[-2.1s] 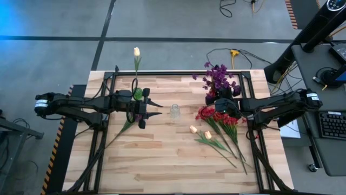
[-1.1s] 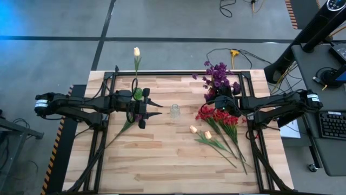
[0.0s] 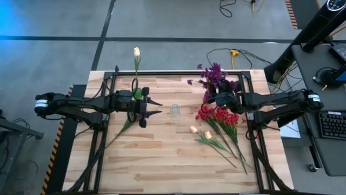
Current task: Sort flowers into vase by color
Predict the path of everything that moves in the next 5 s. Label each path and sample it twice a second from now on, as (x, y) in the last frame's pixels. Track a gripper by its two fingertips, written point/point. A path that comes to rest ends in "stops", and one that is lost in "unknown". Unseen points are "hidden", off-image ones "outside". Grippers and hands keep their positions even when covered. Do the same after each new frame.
robot's left gripper: (163, 106)/(162, 111) (163, 106)/(162, 111) (163, 106)/(162, 111) (163, 106)/(162, 111) (163, 106)/(162, 111) (163, 106)/(162, 111) (160, 113)/(159, 118) (155, 118)/(154, 123) (158, 126)/(157, 131) (160, 128)/(159, 133) (161, 126)/(160, 131)
robot's right gripper: (212, 84)/(220, 81) (211, 85)/(219, 81) (214, 85)/(223, 81) (216, 83)/(225, 79) (220, 83)/(228, 79) (220, 86)/(226, 82) (219, 111)/(223, 106) (220, 134)/(226, 128) (212, 132)/(218, 127) (215, 129)/(221, 124) (212, 129)/(217, 125)

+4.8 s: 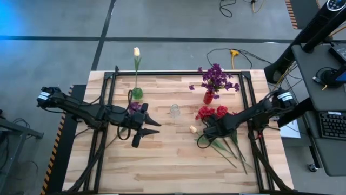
red flower bunch: (211, 122) (211, 122) (211, 123) (200, 115) (181, 109) (182, 101) (179, 97) (177, 94) (175, 91) stops
robot's left gripper: (161, 126)/(160, 131) (162, 127)/(161, 132) (163, 128)/(162, 133) (157, 117)/(158, 122) (156, 129)/(155, 134) (154, 128)/(153, 131) (148, 111)/(148, 114) stops
robot's right gripper: (212, 129)/(218, 124) (213, 128)/(215, 126) (214, 127)/(214, 127) (204, 119)/(204, 119) (183, 115)/(184, 114) (178, 106)/(178, 106) (177, 94)/(177, 94) (174, 94)/(174, 94) stops

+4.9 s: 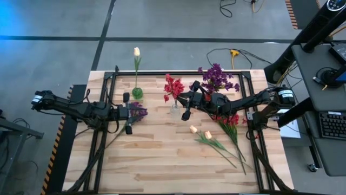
red flower bunch: (175, 91) (174, 91) (175, 94) (176, 96) (178, 96) (181, 96) (182, 95) stops
robot's left gripper: (147, 110)/(147, 114) (147, 110)/(147, 114) (147, 110)/(147, 114) (147, 110)/(147, 114) (147, 110)/(147, 114) (147, 110)/(147, 114) (147, 110)/(147, 114) (147, 110)/(147, 114) (147, 110)/(147, 114) (149, 110)/(149, 114) (155, 104)/(157, 115)
robot's right gripper: (173, 95)/(174, 94) (173, 95)/(174, 92) (172, 97)/(175, 91) (175, 98)/(178, 90) (176, 99)/(180, 89) (177, 100)/(181, 89) (178, 97)/(182, 85) (180, 95)/(184, 84) (181, 96)/(186, 85) (182, 96)/(188, 87) (181, 97)/(187, 89)

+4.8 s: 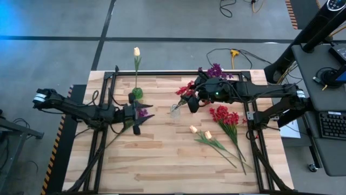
robot's left gripper: (153, 106)/(155, 114) (157, 104)/(159, 115) (157, 104)/(159, 115) (157, 104)/(159, 115) (155, 115)/(155, 126) (147, 127)/(146, 138) (148, 128)/(149, 139) (152, 129)/(152, 140) (155, 132)/(156, 143) stops
robot's right gripper: (181, 96)/(187, 88) (184, 96)/(190, 88) (188, 94)/(195, 88) (197, 93)/(202, 86) (217, 126)/(221, 117) (215, 141)/(218, 132) (216, 145)/(219, 137) (220, 152)/(223, 144) (221, 151)/(224, 144) (222, 149)/(223, 146) (223, 148)/(223, 148)

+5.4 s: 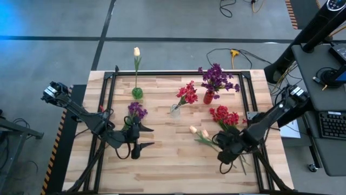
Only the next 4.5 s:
white tulip: (217, 145) (203, 145) (189, 146) (177, 146) (177, 145) (177, 144) (176, 142) (174, 138) (171, 134) (159, 125)
robot's left gripper: (154, 131)/(154, 143) (153, 130)/(153, 142) (160, 138)/(159, 151) (170, 137)/(170, 150) (176, 140)/(176, 153) (180, 138)/(180, 147) (180, 140)/(180, 141) (179, 139)/(179, 139) (175, 135)/(175, 135) (161, 119)/(161, 119)
robot's right gripper: (220, 147)/(220, 147) (205, 142)/(205, 142) (187, 143)/(187, 143) (178, 148)/(178, 148) (176, 145)/(176, 145) (176, 144)/(176, 144) (176, 144)/(176, 143) (176, 145)/(176, 136) (184, 141)/(184, 131) (198, 140)/(196, 131)

